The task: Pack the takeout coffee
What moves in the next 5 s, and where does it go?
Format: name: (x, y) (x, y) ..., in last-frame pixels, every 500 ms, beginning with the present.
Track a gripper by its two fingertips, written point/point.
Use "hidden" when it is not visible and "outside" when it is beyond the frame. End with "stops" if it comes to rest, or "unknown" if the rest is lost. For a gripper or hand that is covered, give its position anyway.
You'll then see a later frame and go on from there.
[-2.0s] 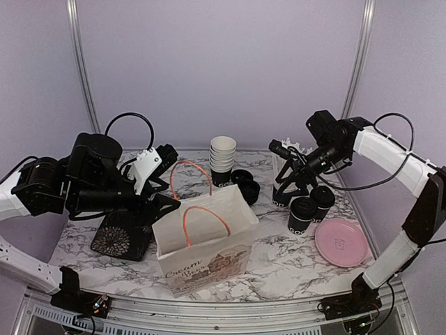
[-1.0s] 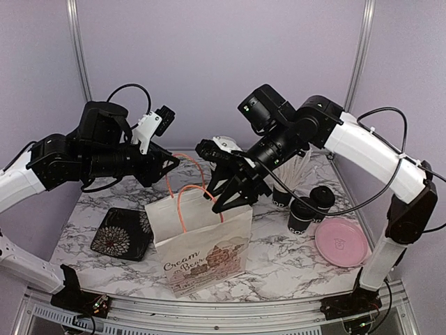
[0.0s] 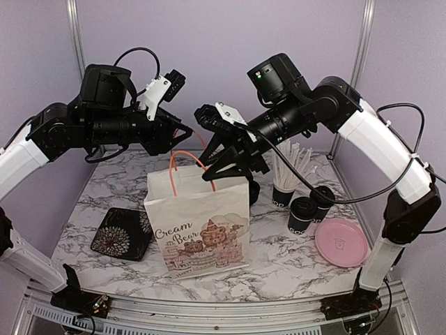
white paper bag with orange handles: (199, 220) (216, 234) (216, 234) (219, 249) (221, 265) (221, 258) (226, 221) (230, 213) stops
bundle of white wrapped straws: (288, 171) (288, 171) (288, 171) (288, 171) (288, 171) (288, 171) (288, 171) (288, 171) (289, 170) (292, 169) (297, 167)
robot's left gripper: (179, 123)/(190, 132) (157, 131)/(170, 153) (187, 174)/(197, 188) (198, 167)/(198, 167) (214, 253)/(214, 253) (214, 238)/(214, 239) (193, 152)/(211, 178) (163, 132)/(189, 159) (160, 138)/(187, 163) (161, 142)/(188, 167) (162, 145)/(188, 171)
robot's right gripper: (204, 177)/(199, 164) (258, 169)/(242, 135) (269, 170)/(260, 145) (270, 165)/(262, 141) (269, 173)/(264, 151) (273, 186)/(271, 164) (274, 183)/(273, 160) (297, 187)/(301, 169) (302, 210)/(305, 190) (305, 213)/(306, 194) (302, 217)/(302, 198)

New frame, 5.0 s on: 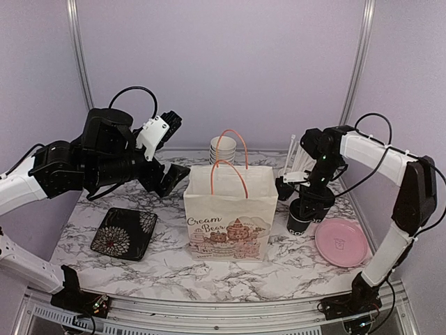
white paper bag with orange handles: (230, 213) (230, 213) (230, 213) (230, 213) (230, 213) (230, 213) (230, 213) (227, 213) (229, 213) (237, 217) (242, 224)
black lidded coffee cup: (300, 216) (300, 217) (300, 217) (299, 217) (296, 193) (292, 156) (292, 128) (272, 152) (252, 173) (245, 191) (252, 211)
black paper straw cup: (285, 188) (288, 186) (293, 182) (297, 179) (300, 178) (300, 178) (300, 178) (300, 178) (300, 178) (300, 178) hidden
bundle of white wrapped straws: (297, 167) (305, 171) (313, 178) (317, 186) (318, 190) stops
robot's left gripper: (162, 145)/(188, 171) (162, 147)/(188, 172) (161, 147)/(187, 172) (159, 145)/(186, 170) (174, 137)/(195, 163) (202, 147)/(213, 169) (216, 163)/(220, 171) (216, 170)/(217, 171) (213, 169)/(213, 169) (221, 173)/(222, 173) (221, 153)/(230, 173)
robot's right gripper: (302, 217)/(301, 198) (303, 218)/(302, 200) (302, 218)/(302, 201) (301, 217)/(301, 201) (301, 197)/(302, 180) (300, 158)/(302, 139) (308, 130)/(310, 106) (294, 160)/(288, 131) (267, 178)/(261, 151) (250, 194)/(246, 168) (261, 217)/(254, 188)

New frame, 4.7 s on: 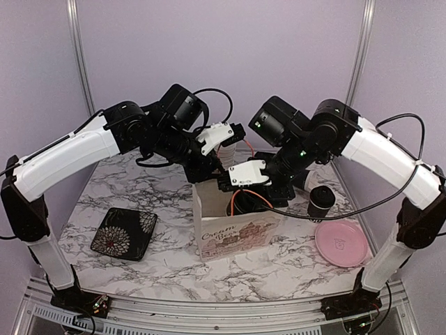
white paper bag with orange handles: (239, 218) (244, 229) (249, 239) (253, 246) (254, 248) (254, 248) (254, 247) (252, 245) (250, 245) (252, 249) (255, 253)
black lidded coffee cup: (246, 202) (257, 219) (269, 230) (275, 232) (270, 233) (266, 234) (262, 235) (259, 235) (255, 232) (255, 237) (256, 243)
robot's left gripper: (220, 166)/(224, 176) (198, 119)/(215, 140) (207, 155)/(222, 165) (221, 179)/(234, 187) (223, 192)/(235, 199) (225, 200)/(236, 207) (228, 205)/(239, 211) (231, 211)/(241, 217) (233, 212)/(242, 217) (234, 212)/(243, 218) (236, 214)/(245, 220)
robot's right gripper: (255, 210)/(249, 183) (277, 228)/(269, 199) (291, 246)/(281, 220) (291, 249)/(283, 223) (282, 243)/(275, 218) (279, 244)/(273, 219) (278, 245)/(271, 220) (273, 244)/(265, 219) (269, 245)/(261, 221) (272, 248)/(265, 224) (274, 252)/(266, 228)

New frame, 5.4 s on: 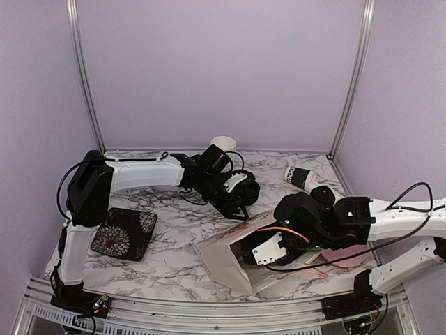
white paper bag with orange handles: (252, 251) (245, 246) (237, 241) (231, 237) (233, 234) (233, 229) (232, 226) (219, 212) (215, 208) stops
black lidded coffee cup: (253, 241) (250, 234) (247, 227) (244, 224) (245, 226) (245, 227) (246, 229) hidden hidden hidden hidden
robot's left gripper: (239, 213)/(247, 220) (209, 194)/(219, 200) (190, 185)/(201, 191) (185, 188)/(196, 195) (176, 158)/(188, 171) (209, 167)/(216, 182) (220, 173)/(220, 173) (207, 153)/(207, 154) (207, 143)/(212, 148) (166, 109)/(190, 123) (152, 120)/(175, 131)
robot's right gripper: (269, 250)/(261, 227) (267, 255)/(254, 233) (257, 248)/(244, 228) (252, 241)/(239, 223) (254, 244)/(237, 218) (251, 243)/(234, 215) (248, 232)/(233, 200) (251, 208)/(237, 171) (295, 172)/(299, 149) (312, 191)/(324, 174) (316, 195)/(328, 179)

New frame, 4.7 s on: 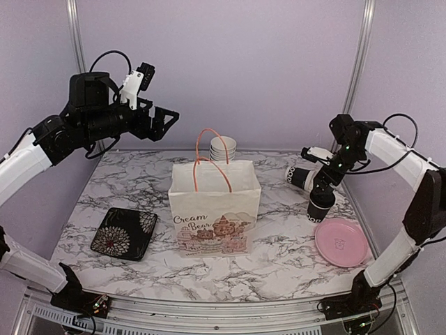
black lidded coffee cup: (321, 204) (321, 204) (321, 204) (304, 212) (266, 248) (229, 273) (218, 270) stops
robot's left gripper: (152, 105)/(178, 117) (154, 125)/(176, 136) (155, 129)/(176, 141) (144, 124)/(167, 138) (130, 117)/(155, 130) (124, 133)/(147, 148) (131, 149)/(149, 166) (191, 228)/(196, 258) (211, 246)/(216, 277) (216, 246)/(219, 276) (218, 248)/(221, 278)
robot's right gripper: (314, 192)/(326, 176) (316, 197)/(328, 182) (318, 200)/(328, 189) (310, 208)/(316, 194) (287, 264)/(275, 242) (226, 273)/(215, 250) (223, 279)/(206, 249) (269, 238)/(251, 203) (297, 227)/(290, 200) (296, 231)/(288, 204) (295, 232)/(288, 205)

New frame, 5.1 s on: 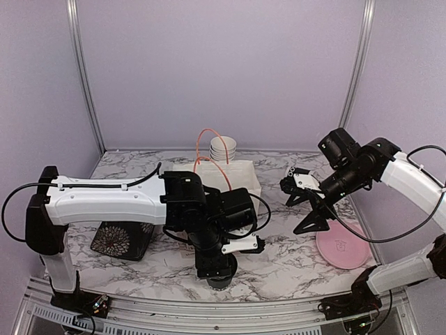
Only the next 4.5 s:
white paper bag with orange handles: (215, 209) (215, 209) (215, 209) (215, 209) (215, 209) (216, 213) (217, 218) (217, 220) (217, 225) (216, 238)
black lidded coffee cup: hidden hidden hidden hidden hidden hidden (237, 230) (238, 231) (237, 233) (237, 240)
black lidded coffee cup: (220, 269) (223, 272) (216, 261) (185, 213) (147, 137) (174, 157) (194, 179) (196, 197) (198, 218) (199, 240)
robot's left gripper: (218, 249)/(221, 278) (219, 253)/(220, 279) (225, 250)/(227, 277) (168, 187)/(165, 220) (110, 113)/(114, 140) (144, 108)/(161, 137) (174, 160)/(187, 192) (183, 176)/(192, 205) (188, 199)/(193, 228) (190, 219)/(194, 250)
robot's right gripper: (295, 232)/(288, 205) (295, 233)/(288, 207) (277, 166)/(277, 139) (222, 163)/(222, 145) (219, 158)/(219, 157) (224, 172)/(224, 171) (228, 176)/(228, 176) (227, 179)/(227, 178) (232, 184)/(226, 167) (234, 160)/(234, 149)

